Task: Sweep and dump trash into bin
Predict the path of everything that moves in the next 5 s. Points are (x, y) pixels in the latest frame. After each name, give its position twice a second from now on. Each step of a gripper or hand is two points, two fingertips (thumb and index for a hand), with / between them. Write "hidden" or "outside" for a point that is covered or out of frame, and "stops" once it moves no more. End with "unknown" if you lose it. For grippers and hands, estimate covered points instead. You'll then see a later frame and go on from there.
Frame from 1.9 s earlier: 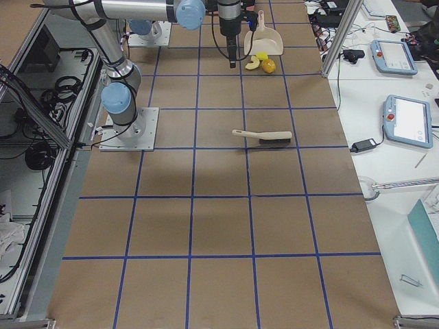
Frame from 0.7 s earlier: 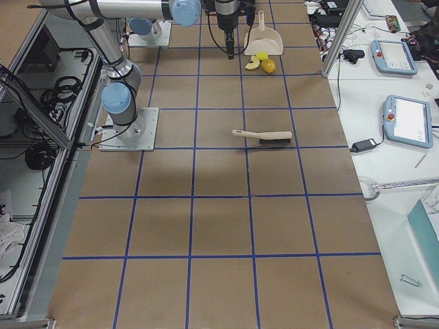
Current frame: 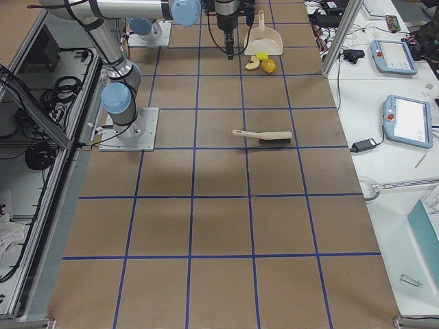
human hand: outside outside outside outside outside outside outside (405, 9)/(401, 6) (404, 13)/(400, 11) (401, 14)/(397, 12) (397, 14)/(393, 10)
robot's left gripper: outside outside outside outside outside outside outside outside outside (251, 1)/(242, 7) (259, 7)/(247, 11)
robot's right gripper: (230, 44)/(231, 59) (231, 46)/(232, 60) (234, 62)/(235, 78) (231, 87)/(232, 105) (230, 107)/(231, 124) (234, 119)/(234, 135) (237, 123)/(238, 139) (239, 126)/(240, 140) (239, 128)/(240, 141) (239, 133)/(240, 138) (243, 132)/(243, 137)

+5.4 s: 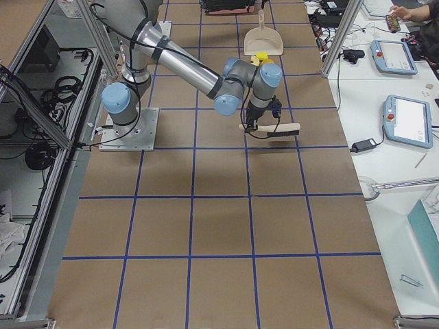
cream hand brush with black bristles: (274, 129) (275, 116) (274, 104) (272, 92) (270, 81) (268, 77) (265, 75) (263, 72) (262, 67) (261, 62) (259, 57)
orange-yellow round lump: (268, 66) hidden hidden hidden (268, 66) (268, 66) (268, 65) (269, 64) (270, 61) (271, 58) (271, 53)
robot's left gripper: (261, 10)/(248, 13) (265, 12)/(251, 14) (267, 18)/(254, 19) (266, 22)/(253, 22) (264, 23)/(256, 23) stops
robot's right gripper: (246, 128)/(247, 132) (247, 114)/(248, 119) (247, 100)/(247, 104) (246, 87)/(247, 91) (244, 78)/(244, 82) (242, 73)/(242, 77) (239, 71)/(239, 74) (237, 69)/(237, 73) (237, 65)/(237, 69) (238, 57)/(237, 60) (236, 51)/(236, 54)

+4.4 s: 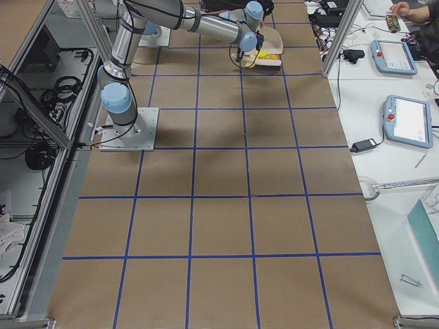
cream hand brush with black bristles: (261, 63) (260, 58) (258, 52) (256, 46) (255, 41) (254, 36) (253, 36) (252, 36) (251, 39) (251, 42) (251, 45)
yellow sponge piece: (261, 53) (260, 50) (259, 46) hidden hidden hidden hidden (255, 41) stops
orange-yellow round lump: (271, 58) (271, 53) (272, 49) (273, 46) (274, 44) (274, 42) stops
pale curved food scrap: (250, 62) (249, 58) (247, 54) stops
robot's right gripper: (238, 58)/(237, 61) (236, 52)/(236, 55) (236, 45)/(235, 48) (235, 40)/(234, 44) (234, 32)/(232, 35) (231, 26)/(230, 30) (230, 23)/(229, 27) (229, 26)/(228, 29) (228, 30)/(226, 33) (227, 32)/(226, 35) (228, 35)/(226, 38)

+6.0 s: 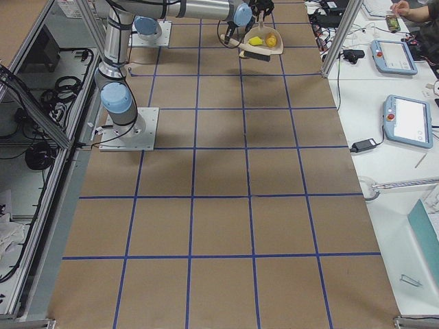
cream hand brush with black bristles: (252, 51) (247, 54) (246, 56) (243, 57) (240, 58) (233, 55) (228, 52) (226, 49) stops
robot's right gripper: (227, 41)/(226, 44) (224, 43)/(223, 46) (223, 45)/(221, 47) (222, 44)/(220, 47) (219, 42)/(217, 45) (214, 37)/(211, 39) (212, 35)/(209, 37) (213, 31)/(209, 32) stops

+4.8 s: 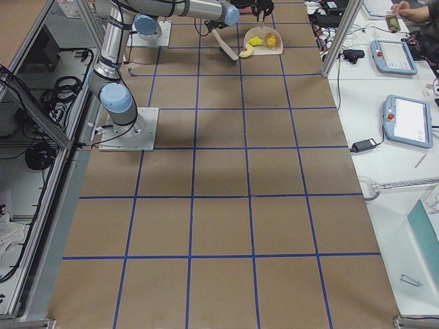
cream hand brush with black bristles: (226, 48) (231, 46) (235, 45) (240, 44) (246, 43) (247, 43) (243, 43) (242, 45) (251, 52) (263, 59) (269, 79)
beige dustpan: (263, 39) (263, 39) (263, 39) (263, 39) (263, 39) (264, 39) (264, 39) (265, 37) (264, 25) (264, 10) hidden
orange-yellow round lump: (271, 40) (271, 40) (271, 40) (271, 40) (271, 40) (271, 40) (271, 39) (272, 38) (271, 25) (268, 9) hidden
pale curved food scrap: (246, 51) (248, 51) (249, 50) (251, 49) (254, 46) (256, 45) (255, 44) (256, 43) hidden hidden hidden
robot's left gripper: (262, 22)/(258, 23) (262, 22)/(258, 23) (263, 22)/(258, 22) (263, 22)/(258, 22) (263, 22)/(258, 22) (263, 22)/(258, 22) (263, 22)/(258, 22) (263, 21)/(258, 21) (262, 16)/(258, 17) outside outside
robot's right gripper: (213, 31)/(210, 32) (216, 29)/(212, 30) (219, 27)/(216, 28) (224, 25)/(221, 27) (229, 22)/(226, 24) (232, 19)/(229, 21) (230, 18)/(226, 20) (225, 26)/(221, 28) (227, 37)/(224, 39) (236, 49)/(235, 52) (244, 69)/(244, 72)

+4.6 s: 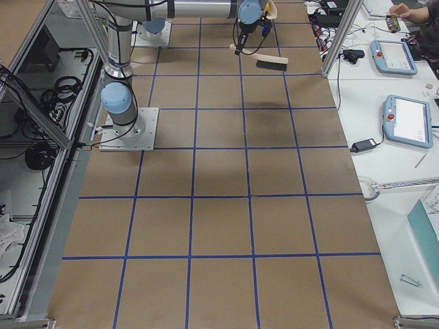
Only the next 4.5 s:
cream hand brush with black bristles: (264, 60) (269, 82) (274, 103) (280, 124) (278, 131) (276, 135) (274, 136) stops
beige dustpan: (264, 8) hidden hidden hidden hidden hidden hidden (254, 1) (257, 10) (261, 26)
robot's left gripper: outside outside outside outside outside outside outside outside outside (257, 10)/(252, 11)
robot's right gripper: (237, 51)/(236, 54) (245, 72)/(246, 76) (252, 106)/(253, 110) (251, 122)/(251, 126) (249, 128)/(249, 132) (247, 131)/(247, 135) (245, 131)/(245, 136) stops

